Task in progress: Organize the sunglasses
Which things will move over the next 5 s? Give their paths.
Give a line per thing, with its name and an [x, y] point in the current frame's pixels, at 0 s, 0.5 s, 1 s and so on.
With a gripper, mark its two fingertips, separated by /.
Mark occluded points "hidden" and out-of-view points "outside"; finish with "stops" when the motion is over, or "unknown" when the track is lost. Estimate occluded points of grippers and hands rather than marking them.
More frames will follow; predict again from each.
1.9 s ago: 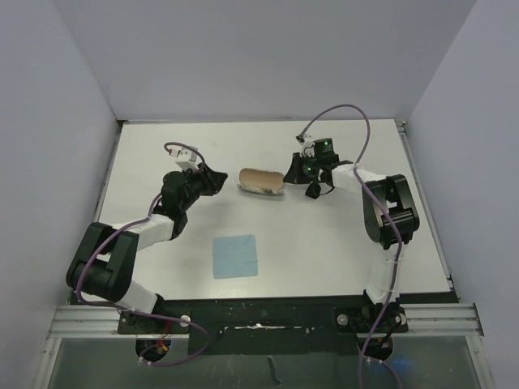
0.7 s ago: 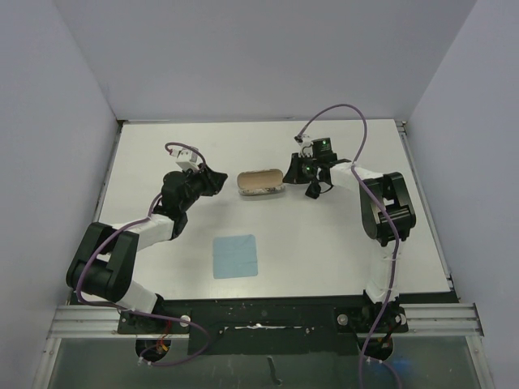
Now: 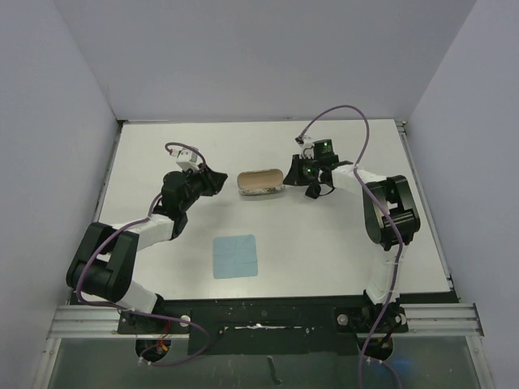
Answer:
robot's left gripper: [221, 174]/[226, 174] [221, 174]/[226, 175] [221, 174]/[226, 175] [222, 175]/[227, 175] [222, 175]/[227, 175] [222, 175]/[227, 175] [222, 175]/[227, 175] [223, 176]/[228, 176] [230, 183]/[236, 183] [232, 182]/[237, 182] [224, 194]/[234, 194]
robot's right gripper: [284, 183]/[285, 183] [281, 186]/[282, 186] [282, 186]/[283, 186] [286, 181]/[287, 181] [285, 177]/[286, 177] [284, 178]/[285, 178] [284, 178]/[285, 178] [286, 172]/[287, 171] [289, 185]/[306, 182] [285, 178]/[310, 176] [283, 186]/[308, 183]

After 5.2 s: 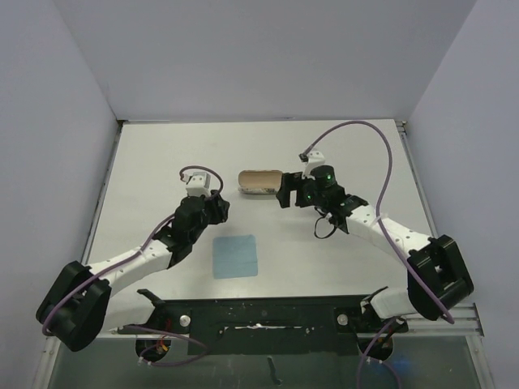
robot's left gripper: [218, 203]/[228, 203] [213, 223]/[221, 222] [210, 234]/[216, 233] [209, 240]/[215, 239] [210, 240]/[216, 239] [212, 239]/[217, 239] stops
robot's right gripper: [277, 195]/[302, 190] [266, 221]/[285, 213] [263, 233]/[276, 227] [256, 236]/[267, 229] [254, 237]/[265, 230] [254, 237]/[265, 230] [253, 237]/[264, 230] [253, 240]/[262, 234] [249, 239]/[256, 235] [247, 240]/[252, 236] [247, 239]/[252, 236]

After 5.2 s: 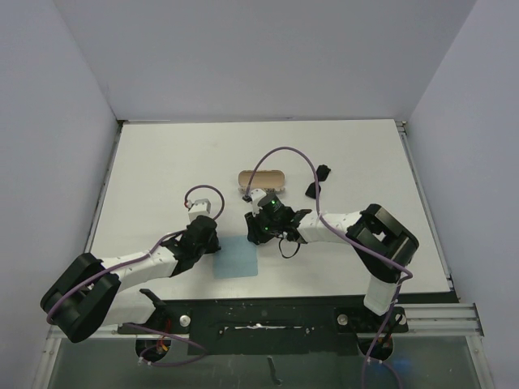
robot's left gripper: [215, 239]/[217, 239] [216, 240]/[217, 239] [216, 239]/[218, 239] [217, 237]/[218, 237] [219, 238]/[220, 237] [217, 243]/[219, 243] [217, 246]/[218, 246] [216, 251]/[217, 251] [216, 253]/[217, 253] stops
robot's right gripper: [248, 239]/[252, 236] [249, 238]/[251, 237] [250, 237]/[251, 237] [252, 239]/[253, 239] [251, 239]/[252, 238] [253, 244]/[254, 243] [252, 248]/[253, 247] [254, 253]/[255, 252] [253, 255]/[254, 254] stops

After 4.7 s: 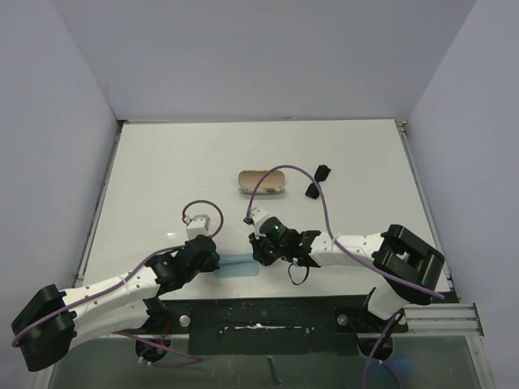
robot's right gripper: [254, 257]/[255, 256] [253, 260]/[255, 258] [252, 262]/[254, 260] [253, 264]/[255, 262] [254, 265]/[256, 264] [253, 266]/[255, 265] [255, 270]/[258, 267] [255, 265]/[258, 263] [254, 256]/[255, 255] [250, 258]/[251, 257] [247, 262]/[248, 261]

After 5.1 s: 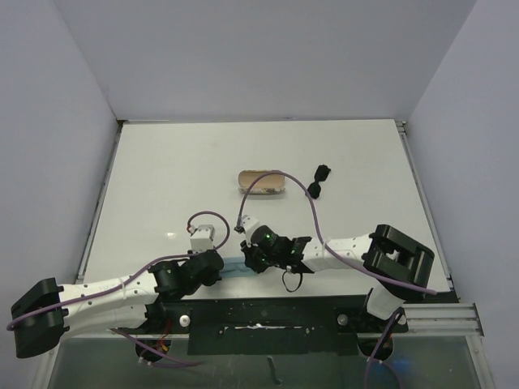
robot's right gripper: [246, 263]/[247, 262] [245, 268]/[246, 267] [246, 269]/[247, 268] [247, 271]/[249, 270] [249, 269]/[250, 268] [249, 270]/[250, 269] [249, 270]/[250, 269] [255, 268]/[258, 266] [264, 257]/[267, 255] stops

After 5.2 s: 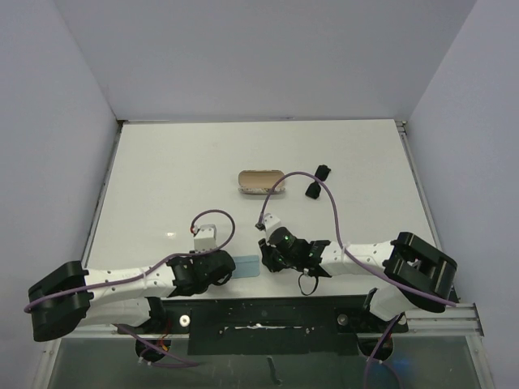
robot's right gripper: [263, 261]/[266, 259] [262, 262]/[265, 260] [259, 266]/[262, 263] [257, 268]/[261, 264] [255, 268]/[261, 263] [254, 268]/[261, 263] [255, 268]/[261, 263] [254, 269]/[260, 265] [253, 270]/[259, 267] [255, 274]/[262, 270] [260, 274]/[267, 270]

